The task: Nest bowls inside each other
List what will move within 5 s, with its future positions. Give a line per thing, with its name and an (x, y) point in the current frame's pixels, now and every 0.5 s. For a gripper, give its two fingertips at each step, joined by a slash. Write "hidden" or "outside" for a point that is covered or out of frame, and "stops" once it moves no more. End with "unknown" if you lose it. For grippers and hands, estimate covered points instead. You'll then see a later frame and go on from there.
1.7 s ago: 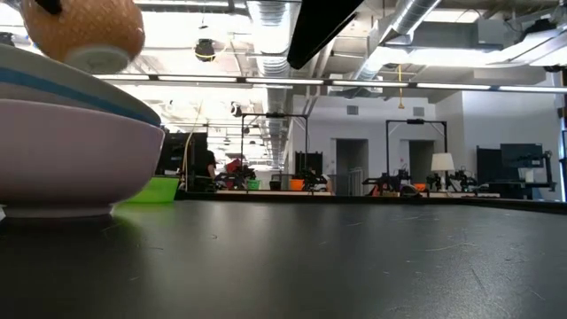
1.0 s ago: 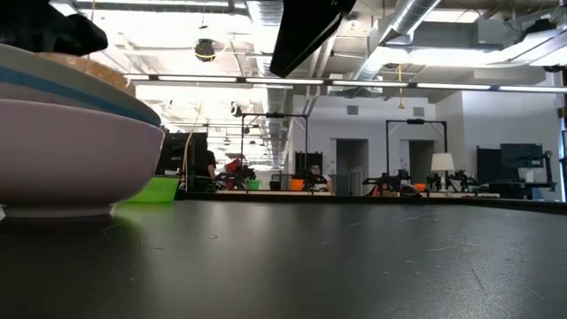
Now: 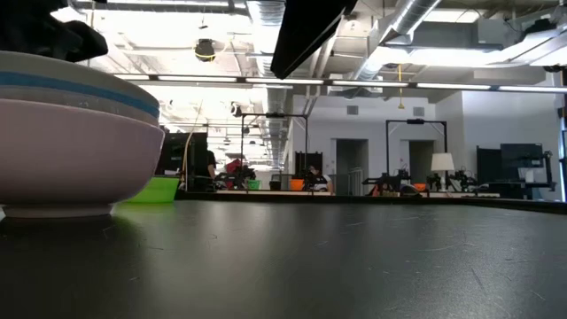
left gripper: (31, 99)/(51, 87) outside outside outside outside outside outside (99, 0)/(102, 2) (104, 0)/(109, 5) (109, 0)/(115, 9) (114, 2)/(121, 14)
right gripper: outside outside (398, 49)/(403, 46) (434, 63)/(448, 56) (495, 87)/(523, 73) (514, 96)/(551, 96) (520, 107)/(565, 121) (513, 135)/(563, 144) outside outside outside

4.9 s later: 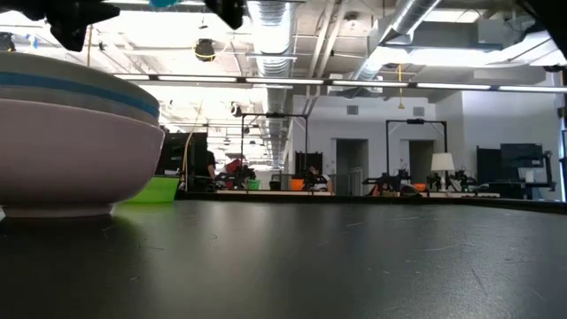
translucent blue bowl: (163, 1) (137, 24) (111, 47) (94, 66) (90, 74) hidden hidden hidden hidden hidden hidden
translucent green bowl: (146, 189) (146, 189) (146, 189) (146, 189) (146, 189) (146, 189) (146, 189) (143, 189) (135, 189) (128, 189) (128, 189)
left gripper: (113, 0)/(120, 12) (117, 9)/(122, 22) (121, 18)/(123, 32) (123, 23)/(124, 38) (123, 21)/(124, 38) (122, 22)/(124, 40) (122, 31)/(122, 47) (122, 36)/(121, 53) (122, 36)/(121, 53) (122, 35)/(122, 53) (119, 28)/(122, 49)
right gripper: outside outside outside (128, 94)/(132, 101) (133, 88)/(142, 100) (150, 87)/(168, 106) (170, 129)/(186, 144) (180, 160)/(194, 172) (175, 176)/(187, 185) (172, 185)/(181, 192) (176, 170)/(180, 174)

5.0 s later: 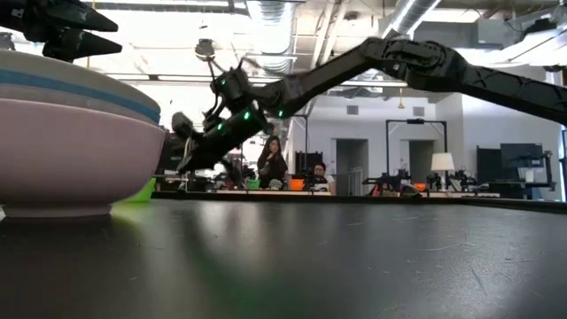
translucent green bowl: (128, 189) (128, 189) (128, 189) (128, 189) (128, 189) (128, 189) (126, 187) (127, 142) (138, 38) hidden hidden
left gripper: (119, 28)/(122, 49) (135, 53)/(134, 67) (151, 78)/(145, 86) (160, 107)/(149, 110) (142, 148)/(125, 149) (127, 173)/(112, 173) (115, 181)/(108, 181) (106, 134)/(104, 132) (92, 26)/(99, 19) (79, 34)/(80, 28) (66, 43)/(61, 36)
right gripper: (176, 170)/(180, 174) (201, 142)/(205, 145) (226, 113)/(230, 116) (248, 91)/(252, 94) (257, 97)/(260, 99) (260, 107)/(263, 110) (261, 118)/(265, 121) (261, 116)/(265, 119) stops

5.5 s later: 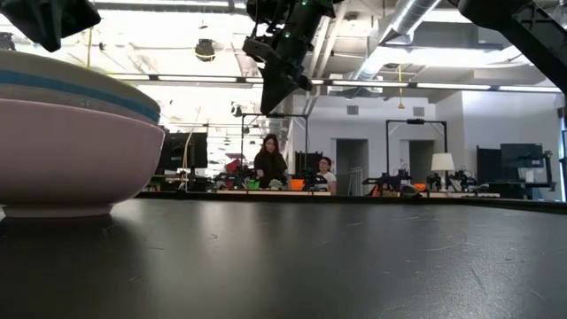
left gripper: (53, 51)/(43, 44) (89, 33)/(80, 28) (126, 14)/(118, 12) (136, 28)/(128, 24) (140, 51)/(131, 43) (144, 71)/(136, 62) (150, 89)/(144, 81) stops
right gripper: (261, 112)/(265, 114) (299, 75)/(302, 79) (337, 39)/(339, 43) (369, 54)/(370, 58) (398, 81)/(400, 85) (422, 95)/(423, 100) (435, 90)/(436, 95) stops

